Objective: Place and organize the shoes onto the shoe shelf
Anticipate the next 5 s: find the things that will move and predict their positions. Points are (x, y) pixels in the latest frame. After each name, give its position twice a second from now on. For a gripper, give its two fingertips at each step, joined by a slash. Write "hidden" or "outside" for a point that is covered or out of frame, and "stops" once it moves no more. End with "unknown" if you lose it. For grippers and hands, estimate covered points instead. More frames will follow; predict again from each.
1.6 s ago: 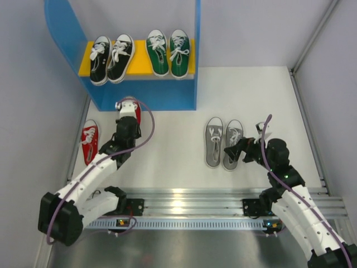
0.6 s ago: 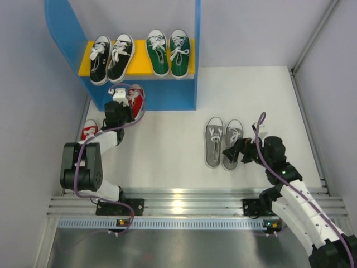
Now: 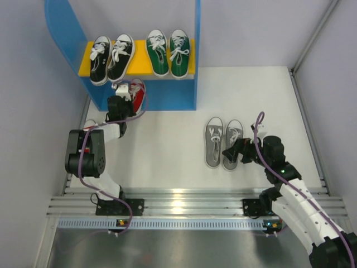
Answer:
red sneaker: (90, 142) (90, 142) (90, 142) (90, 142) (91, 143) (92, 143) (112, 142) (140, 141) (162, 144) (169, 136) (169, 135)
robot's left gripper: (132, 105)/(133, 105) (120, 101)/(137, 100) (100, 113)/(120, 107) (90, 138)/(111, 132) (87, 156)/(105, 149) (99, 151)/(99, 151) (120, 140)/(120, 140) (144, 145)/(144, 145) (163, 148)/(163, 148) (161, 138)/(179, 144) (152, 150)/(170, 155)

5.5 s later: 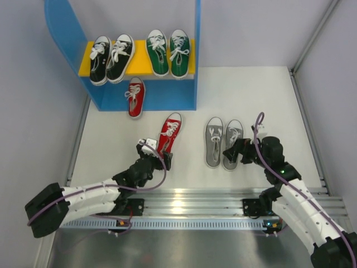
red sneaker: (169, 135) (169, 135) (168, 132) (156, 124) (128, 110) (113, 111) (109, 115) (114, 110) (116, 102) stops
robot's left gripper: (155, 149)/(172, 154) (161, 150)/(167, 152) (164, 148)/(164, 148) (151, 138)/(151, 138) (130, 125)/(131, 125) (114, 123)/(115, 123) (108, 120)/(109, 120) (112, 113)/(112, 113) (115, 107)/(116, 107) (114, 101)/(115, 101) (108, 106)/(120, 105)

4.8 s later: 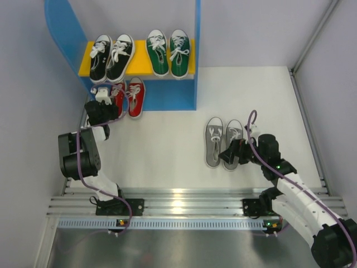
grey sneaker: (214, 142) (214, 142) (214, 142) (214, 142) (214, 142) (213, 142) (207, 144) (183, 145) (157, 128) (163, 117) (160, 107)
robot's left gripper: (113, 108)/(118, 107) (106, 106)/(122, 102) (155, 118)/(170, 122) (185, 150)/(201, 157) (203, 155)/(221, 163) (209, 153)/(223, 158) (209, 154)/(210, 154) (177, 155)/(178, 155) (155, 132)/(156, 132) (162, 118)/(164, 119) (161, 110)/(162, 111)
robot's right gripper: (219, 155)/(232, 153) (220, 153)/(233, 151) (228, 149)/(243, 150) (237, 145)/(254, 150) stops

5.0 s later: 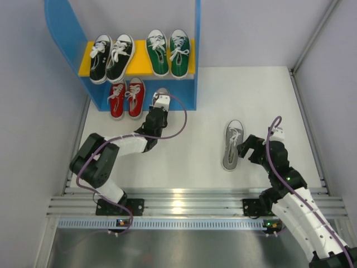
grey sneaker: (160, 108) (164, 99) stops
grey sneaker: (233, 145) (233, 145) (233, 145) (233, 145) (233, 145) (233, 145) (233, 145) (231, 143) (206, 137) (177, 122) (176, 112)
robot's left gripper: (161, 110)/(162, 110) (165, 101)/(166, 101) (162, 100)/(163, 100) (151, 103)/(168, 104) (191, 130)/(210, 137) (220, 154)/(238, 165) (226, 157)/(244, 168) (231, 158)/(232, 159) (202, 151)/(203, 152) (178, 138)/(179, 138) (173, 130)/(174, 130)
robot's right gripper: (238, 146)/(255, 151) (238, 146)/(255, 151) (238, 146)/(255, 151) (238, 146)/(255, 151) (243, 143)/(260, 149) (266, 135)/(282, 148) stops

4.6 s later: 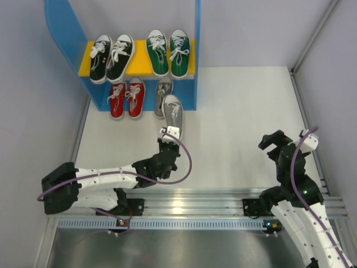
grey sneaker: (173, 119) (177, 109) (180, 100) stops
robot's left gripper: (174, 135)/(175, 135) (174, 126)/(175, 126) (182, 108)/(182, 108) (180, 101)/(180, 102) (179, 105)/(180, 105) (178, 108)/(179, 108) (169, 110)/(185, 113) (169, 101)/(188, 104) (167, 109)/(185, 119) (147, 114)/(164, 126) (116, 117)/(137, 122)
robot's right gripper: (266, 136)/(283, 147) (265, 136)/(282, 147) (264, 136)/(281, 147) (262, 136)/(280, 146) (262, 136)/(280, 147) (263, 136)/(281, 146) (263, 136)/(281, 146) (262, 136)/(280, 146) (253, 132)/(270, 139) (244, 124)/(262, 126) (236, 122)/(255, 122)

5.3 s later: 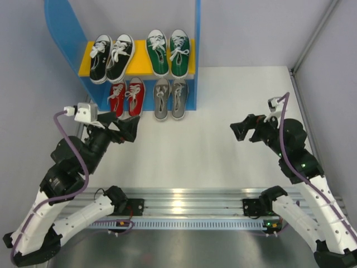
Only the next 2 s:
robot's left gripper: (116, 111)/(139, 115) (132, 108)/(152, 118) (138, 118)/(157, 126) (123, 100)/(143, 108) (106, 94)/(127, 100)
robot's right gripper: (231, 124)/(249, 122) (219, 131)/(236, 125) (218, 129)/(235, 122) (221, 117)/(238, 108) (223, 108)/(241, 101)

